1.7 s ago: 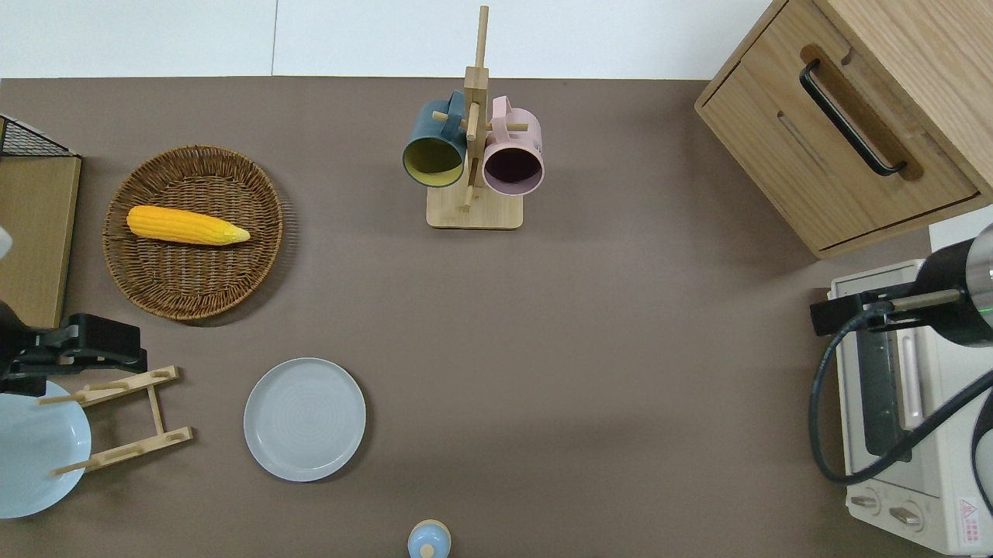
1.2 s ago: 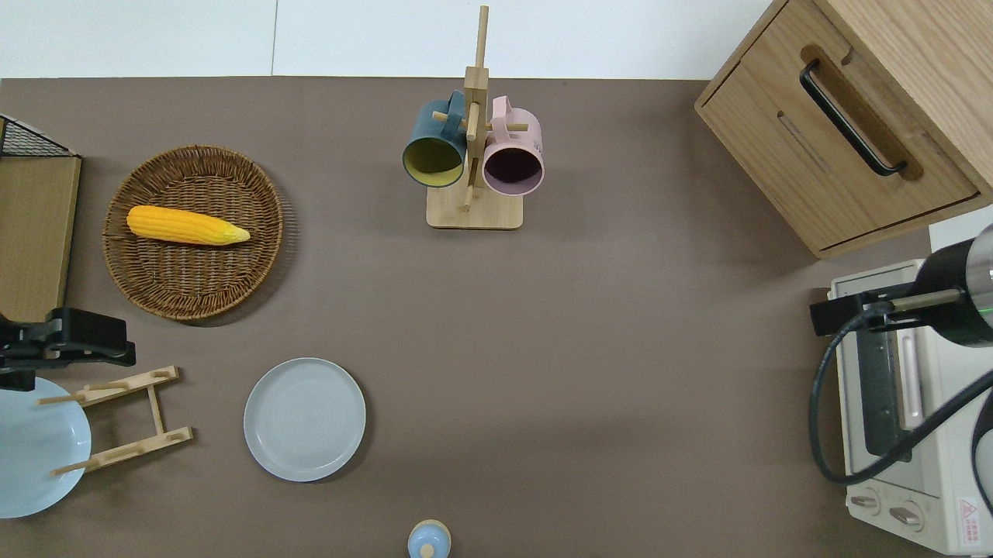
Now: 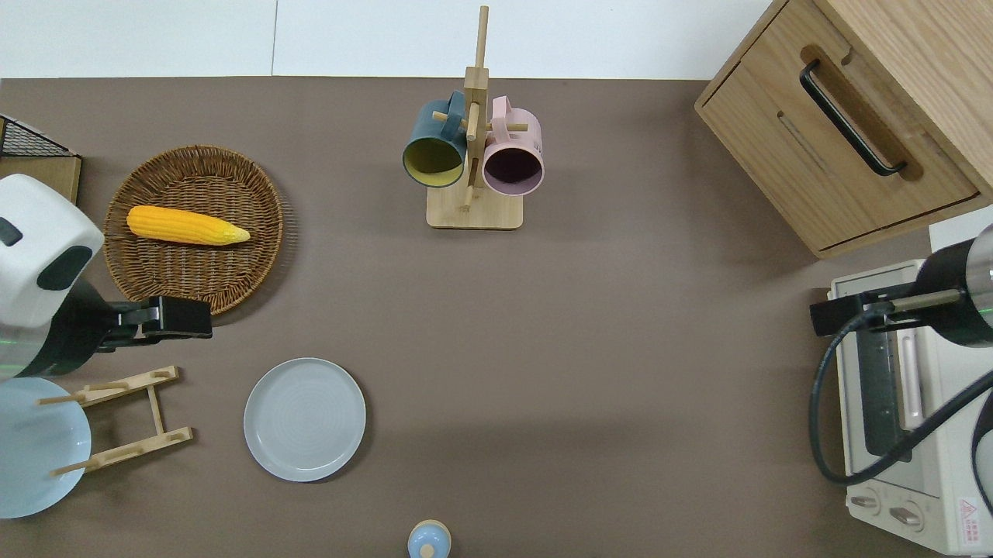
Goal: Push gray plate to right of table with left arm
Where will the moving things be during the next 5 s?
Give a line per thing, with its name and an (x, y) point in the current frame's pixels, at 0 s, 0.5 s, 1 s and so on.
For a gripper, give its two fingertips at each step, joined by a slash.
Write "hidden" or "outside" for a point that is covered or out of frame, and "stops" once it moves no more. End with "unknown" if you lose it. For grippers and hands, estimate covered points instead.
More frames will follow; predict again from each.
gray plate: (306, 418) (306, 418) (306, 418) (306, 418) (306, 418) (306, 418) (306, 418) (306, 418) (307, 422) (312, 420) (362, 416)
robot's left gripper: (207, 329)/(117, 342) (215, 338)/(128, 354) (243, 350)/(169, 366) (258, 372)/(192, 387) (270, 399)/(213, 415) (277, 421)/(224, 434) (270, 432)/(233, 441) (262, 437)/(245, 441) (254, 438)/(252, 438) (257, 437)/(256, 438) (310, 434)/(309, 435)

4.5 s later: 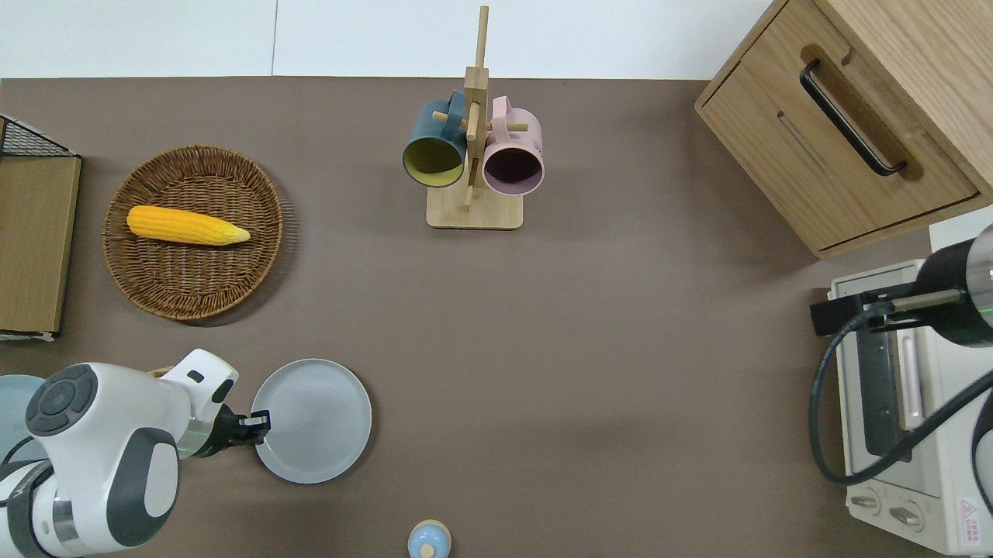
gray plate: (312, 420) (366, 416) (430, 415) (493, 415) (537, 409) (565, 407) (591, 403) (604, 400) stops
robot's left gripper: (258, 437)/(257, 438) (315, 434)/(313, 435) (378, 437)/(376, 438) (445, 441)/(443, 442) (490, 440)/(489, 441) (527, 443)/(526, 444) (546, 436)/(544, 437) (563, 429)/(555, 434) (569, 404)/(524, 436) (484, 373)/(428, 399) (364, 339)/(300, 358)

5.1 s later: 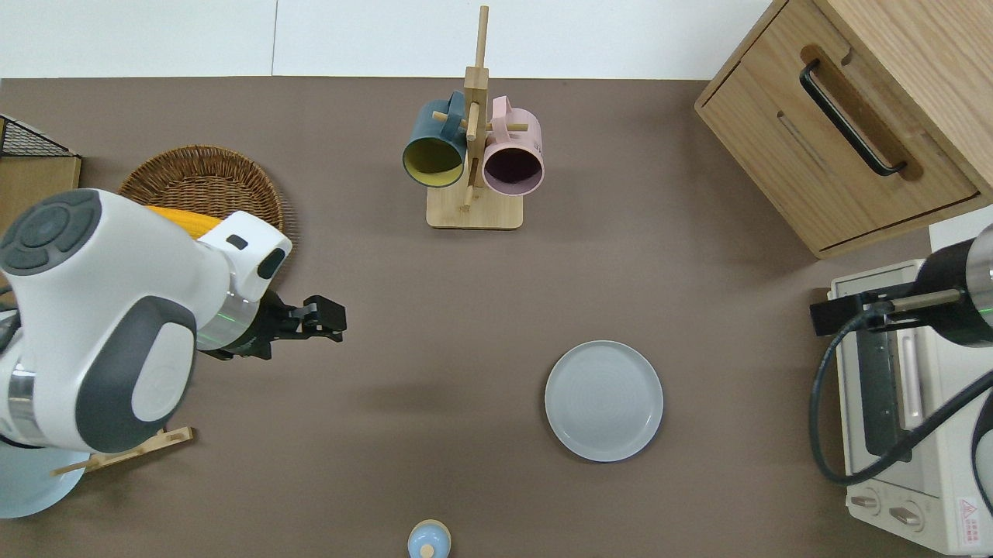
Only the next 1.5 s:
robot's left gripper: (331, 334)/(266, 350) (189, 302)/(106, 313) (120, 304)/(32, 312) (119, 301)/(30, 308)

